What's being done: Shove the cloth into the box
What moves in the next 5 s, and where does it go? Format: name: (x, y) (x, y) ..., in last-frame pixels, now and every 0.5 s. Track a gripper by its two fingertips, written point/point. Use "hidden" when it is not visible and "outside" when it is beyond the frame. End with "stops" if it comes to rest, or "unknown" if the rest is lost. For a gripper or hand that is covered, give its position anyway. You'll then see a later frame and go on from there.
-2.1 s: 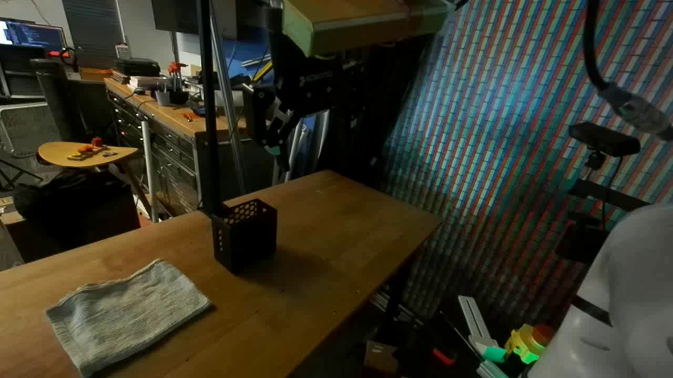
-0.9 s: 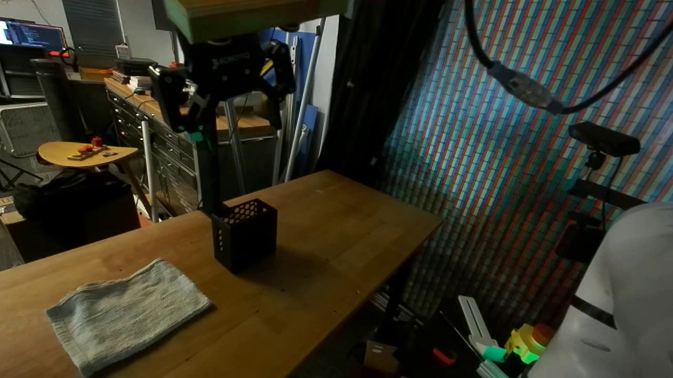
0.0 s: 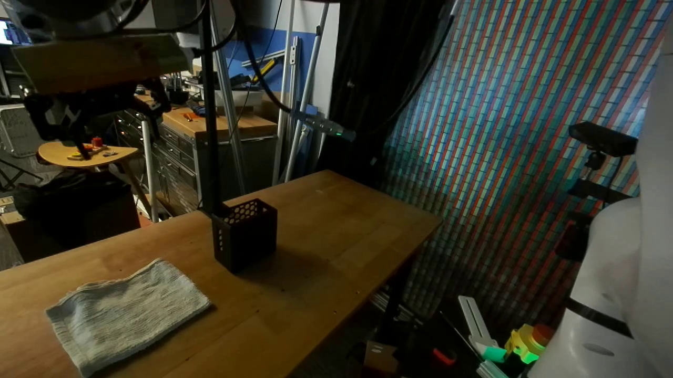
light grey cloth: (127, 314) (127, 314) (127, 314) (127, 314) (127, 314) (127, 314) (123, 317) (114, 329) (114, 333) (129, 329) (147, 287)
gripper: (154, 135)/(90, 153) (146, 186)/(89, 206) (144, 222)/(89, 245) (144, 246)/(92, 271) (149, 266)/(102, 296) (166, 275)/(126, 305) (163, 293)/(123, 325) (154, 304)/(115, 336) (142, 320)/(126, 334) (153, 316)/(144, 323) (160, 279)/(151, 285)

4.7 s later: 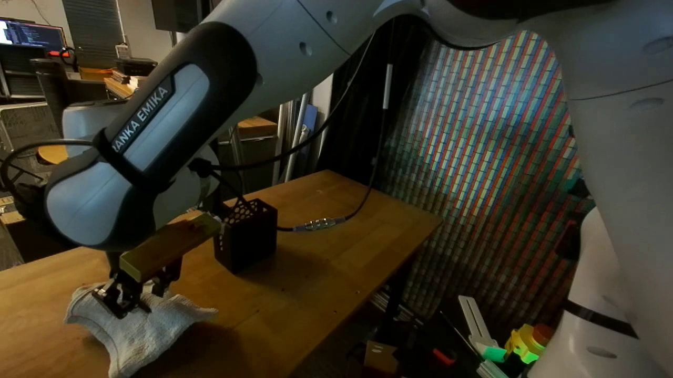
light grey cloth: (136, 324) (159, 255) (201, 211) (233, 186) (240, 190) (230, 200) (231, 201) (232, 203) (233, 205) (235, 209) (237, 213)
gripper: (157, 306)/(147, 313) (177, 238)/(168, 244) (225, 181)/(218, 185) (247, 172)/(240, 176) (253, 176)/(246, 179) (246, 192)/(239, 195) (245, 207)/(238, 210) (245, 205)/(239, 208) (250, 199)/(244, 203) (251, 208)/(245, 211) (254, 211)/(248, 214)

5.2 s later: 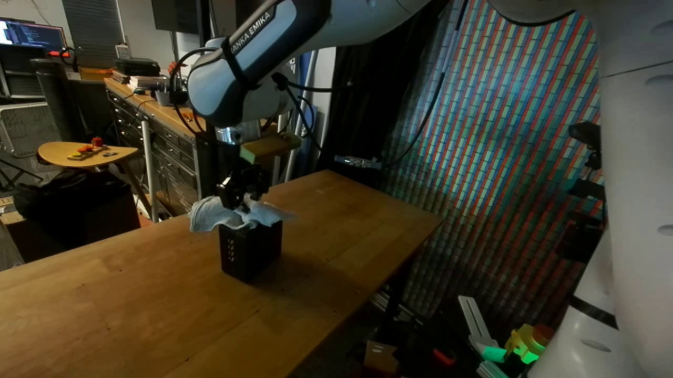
light grey cloth: (238, 213) (223, 218) (202, 224) (206, 226) (210, 227) stops
black perforated box: (250, 245) (245, 245) (231, 248) (233, 251) (234, 255) stops
gripper: (254, 212)/(249, 215) (239, 221)/(234, 225) (225, 247)/(220, 251) (219, 259)/(213, 263) (230, 247)/(224, 251) (232, 221)/(219, 229) (232, 190)/(200, 208) (226, 205)/(208, 216) (223, 209)/(223, 210) (235, 201)/(235, 201) (238, 207)/(238, 207)

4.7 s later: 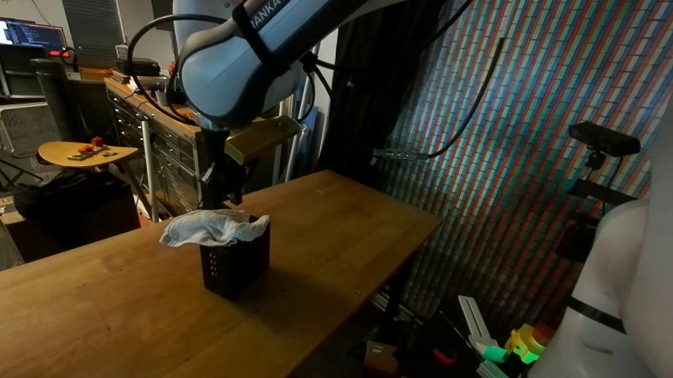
light grey cloth: (213, 229) (210, 231) (205, 235) (196, 245) (191, 256) stops
black perforated box: (236, 257) (234, 260) (231, 266) (222, 278) (215, 288) (212, 293) (207, 294) stops
gripper: (237, 201)/(237, 201) (236, 216)/(236, 216) (227, 251)/(226, 251) (218, 270)/(218, 270) (213, 295)/(213, 295) (212, 304)/(211, 304) (208, 286)/(206, 287) (210, 228)/(209, 229) (211, 201)/(190, 211) (180, 178)/(148, 194) (152, 186)/(121, 202)

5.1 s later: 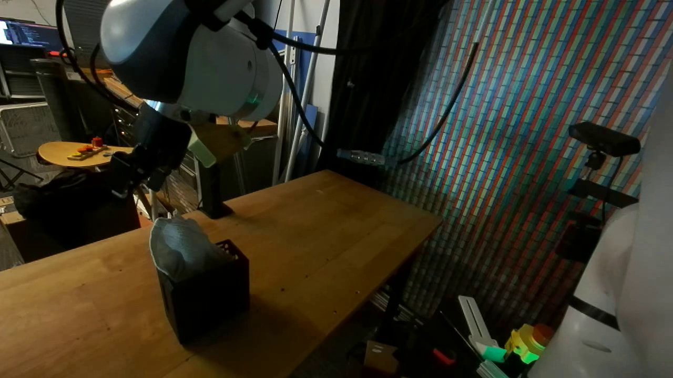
light grey cloth: (189, 257) (189, 257) (189, 257) (189, 258) (189, 259) (191, 259) (193, 259) (200, 264) (215, 271) (228, 276) (232, 278)
black perforated box: (204, 292) (204, 292) (204, 292) (204, 292) (204, 292) (204, 292) (204, 292) (204, 292) (215, 299) (225, 307) (229, 312)
gripper: (152, 188)/(121, 204) (161, 196)/(134, 211) (176, 210)/(154, 225) (178, 217)/(157, 233) (177, 220)/(158, 236) (178, 230)/(164, 242) (173, 238)/(170, 240) (192, 243)/(189, 245) (223, 256)/(221, 259) (223, 260)/(220, 264) (234, 259)/(230, 263)

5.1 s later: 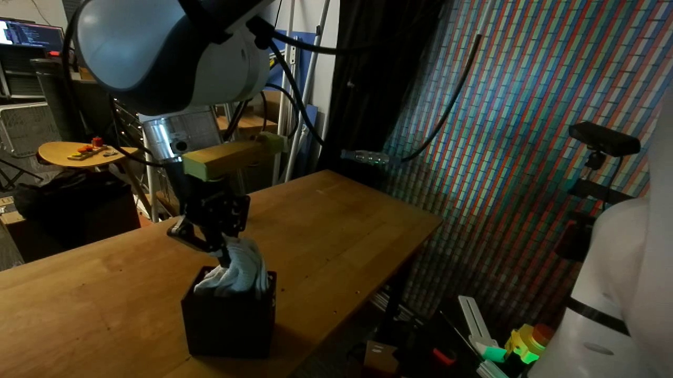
light grey cloth: (232, 278) (228, 281) (228, 286) (231, 291) (233, 296) (230, 303) (226, 310) (223, 316) (228, 317) (240, 316) (256, 314)
black perforated box: (229, 312) (229, 312) (229, 312) (229, 312) (229, 313) (226, 314) (223, 316) (220, 317) (225, 318) (236, 318) (251, 316)
gripper: (234, 260)/(230, 264) (219, 263)/(213, 266) (218, 271)/(212, 274) (223, 284)/(217, 287) (229, 293)/(223, 296) (228, 298)/(222, 301) (231, 310)/(225, 312) (233, 323)/(227, 325) (235, 323)/(222, 326) (266, 302)/(237, 313) (286, 282)/(261, 294)

